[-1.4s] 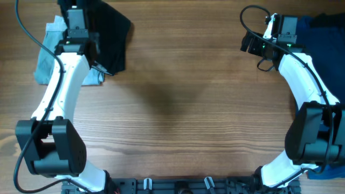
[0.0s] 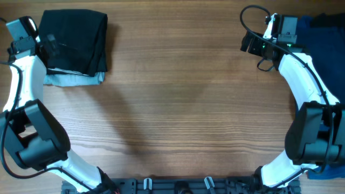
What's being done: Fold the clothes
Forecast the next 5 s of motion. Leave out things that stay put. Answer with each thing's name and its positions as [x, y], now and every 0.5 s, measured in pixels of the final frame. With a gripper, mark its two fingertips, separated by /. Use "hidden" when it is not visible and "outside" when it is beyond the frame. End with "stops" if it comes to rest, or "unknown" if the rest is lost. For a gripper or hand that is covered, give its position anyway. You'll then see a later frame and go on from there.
robot's left gripper: [22, 54]/[50, 45] [82, 57]/[82, 57] [72, 37]/[72, 37] [46, 59]/[46, 59] [54, 39]/[54, 39] [105, 34]/[125, 22] stops
robot's right gripper: [244, 41]/[268, 47] [244, 41]/[268, 47] [244, 41]/[268, 47] [244, 41]/[268, 47] [244, 41]/[268, 47] [244, 41]/[268, 47] [244, 41]/[268, 47] [236, 25]/[264, 28] [287, 68]/[331, 61] [275, 116]/[313, 109] [254, 96]/[285, 90]

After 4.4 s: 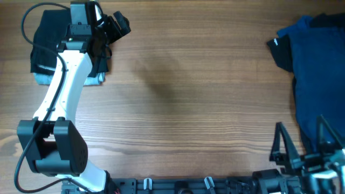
robot's left gripper: [106, 35]/[127, 22] [106, 35]/[127, 22] [106, 35]/[127, 22] [106, 35]/[127, 22] [106, 35]/[127, 22] [106, 35]/[127, 22] [94, 37]/[118, 23] [55, 90]/[87, 90] [89, 103]/[113, 100] [91, 101]/[113, 98] [90, 103]/[119, 103]
robot's right gripper: [279, 120]/[318, 113] [257, 96]/[289, 90] [249, 95]/[277, 92] [246, 98]/[273, 98] [242, 100]/[272, 97] stops

